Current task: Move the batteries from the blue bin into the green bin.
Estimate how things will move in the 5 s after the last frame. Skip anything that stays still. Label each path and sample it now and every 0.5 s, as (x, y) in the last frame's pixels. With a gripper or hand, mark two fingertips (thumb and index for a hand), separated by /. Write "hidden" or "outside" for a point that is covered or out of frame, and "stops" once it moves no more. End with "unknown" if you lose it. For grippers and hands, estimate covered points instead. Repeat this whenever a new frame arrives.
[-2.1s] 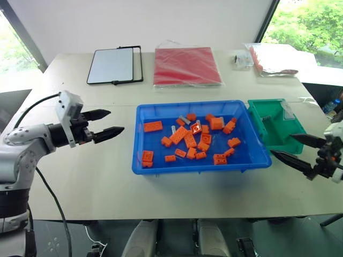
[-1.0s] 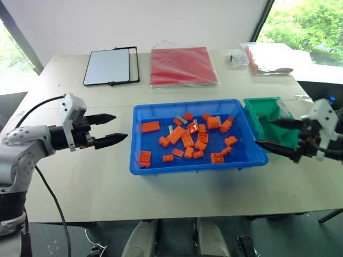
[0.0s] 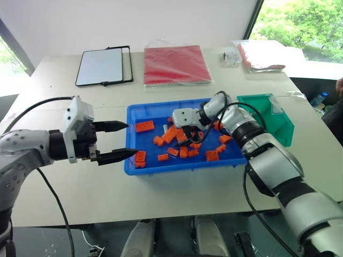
gray battery: (166, 129) (164, 129) hidden hidden (163, 128) hidden (163, 131) (162, 130) (158, 132) (153, 135) (152, 135)
long orange brick: (170, 134) (167, 133) (166, 133) (166, 133) (160, 134) (138, 144) (143, 148) stops
left gripper: (129, 125)/(138, 151) (130, 121)/(140, 146) (131, 118)/(140, 143) (131, 117)/(140, 141) (131, 115)/(141, 139) (131, 115)/(141, 138) (132, 114)/(141, 138) (136, 114)/(144, 137) (132, 116)/(141, 138) (127, 117)/(136, 136) (125, 116)/(134, 135)
right gripper: (169, 123)/(175, 146) (165, 124)/(168, 140) (156, 126)/(158, 139) (157, 126)/(158, 139) (158, 128)/(160, 139) (140, 129)/(138, 143) (157, 104)/(148, 122) (165, 110)/(158, 129) (163, 109)/(157, 127) (170, 105)/(164, 124) (189, 102)/(176, 119)
human hand: (337, 89)/(341, 96) (337, 89)/(341, 97) outside outside (303, 77)/(304, 82) (299, 76)/(299, 82) (309, 87)/(311, 92) (314, 87)/(315, 93) (316, 87)/(317, 93) (313, 85)/(315, 91) (301, 79)/(303, 85)

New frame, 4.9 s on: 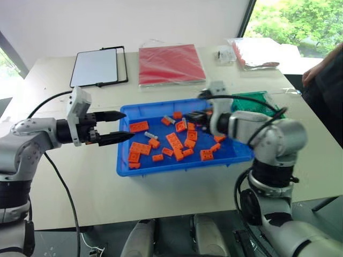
gray battery: (151, 135) (153, 135) (151, 135) (149, 136) (148, 138) (148, 139) (148, 138) (167, 129) (242, 95) hidden (258, 114)
left gripper: (126, 115)/(135, 134) (121, 119)/(130, 138) (122, 117)/(131, 136) (123, 116)/(133, 136) (127, 115)/(136, 134) (125, 116)/(135, 135) (126, 115)/(135, 134) (127, 114)/(136, 132) stops
right gripper: (197, 96)/(183, 116) (155, 123)/(147, 133) (149, 125)/(149, 138) (148, 125)/(151, 140) (151, 121)/(148, 134) (145, 132)/(144, 143) (145, 134)/(143, 141) (164, 127)/(165, 131) (241, 93)/(238, 96) (232, 94)/(225, 99) (180, 111)/(172, 122)
human hand: (303, 80)/(304, 86) (294, 75)/(295, 81) (295, 77)/(297, 82) (298, 80)/(299, 85) (300, 81)/(301, 89) (301, 81)/(302, 90) (295, 84)/(299, 90) (296, 84)/(300, 91) (303, 85)/(306, 93) (301, 82)/(304, 90) (304, 84)/(306, 92)

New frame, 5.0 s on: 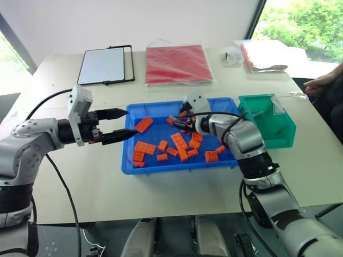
gray battery: (175, 120) (175, 120) (174, 118) (180, 115) (177, 124) (177, 125) (183, 117) (201, 96) (252, 104) (269, 134) (272, 135)
left gripper: (129, 112)/(138, 131) (128, 112)/(138, 131) (129, 109)/(139, 128) (136, 107)/(145, 126) (135, 107)/(144, 126) (134, 107)/(144, 126) (133, 106)/(143, 125) (134, 105)/(144, 125) (135, 106)/(144, 125) (134, 106)/(144, 126) (131, 106)/(141, 126)
right gripper: (180, 111)/(172, 122) (175, 117)/(173, 125) (174, 117)/(175, 120) (181, 112)/(179, 116) (178, 110)/(166, 125) (171, 115)/(165, 129) (178, 110)/(175, 122) (198, 92)/(196, 97) (251, 87)/(242, 94) (242, 98)/(226, 110) (181, 112)/(172, 127)

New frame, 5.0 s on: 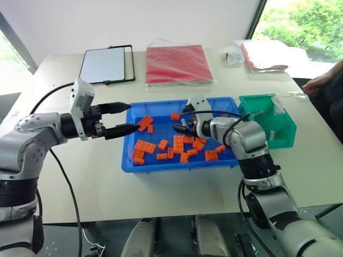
gray battery: (184, 124) (179, 126) (249, 87) hidden hidden hidden hidden hidden hidden hidden (266, 132)
gray battery: hidden hidden (217, 120) hidden hidden hidden hidden hidden (211, 118) (210, 119) (234, 88)
blue plastic bin: (188, 135) (187, 135) (190, 135) (187, 135) (188, 135) (188, 135) (188, 135) (189, 135) (188, 134) (195, 133) (197, 133)
long orange brick: (145, 147) (145, 147) (147, 146) (145, 147) (146, 147) (145, 147) (146, 147) (146, 147) (146, 147) (151, 145) (153, 145)
orange cube brick: hidden (208, 119) (211, 121) (208, 120) (210, 120) (197, 123) (177, 129) (166, 133) (165, 132) (169, 131) (171, 131)
left gripper: (131, 106)/(141, 126) (131, 104)/(141, 125) (135, 107)/(144, 126) (140, 110)/(149, 130) (143, 113)/(151, 134) (143, 112)/(151, 133) (143, 111)/(152, 132) (143, 109)/(152, 130) stops
right gripper: (181, 112)/(172, 127) (178, 120)/(180, 130) (249, 89)/(247, 92) (240, 103)/(233, 109) (219, 105)/(206, 116) (203, 110)/(191, 121) (185, 113)/(175, 125) (190, 107)/(180, 117) (215, 104)/(206, 118) (208, 111)/(207, 120) (233, 86)/(230, 89)
human hand: (302, 87)/(305, 93) (300, 86)/(303, 92) (306, 88)/(309, 94) (305, 86)/(307, 94) (307, 91)/(309, 98) (314, 96)/(317, 101) (323, 98)/(325, 102) (323, 99)/(326, 103) (308, 97)/(311, 101) (304, 95)/(308, 101) outside

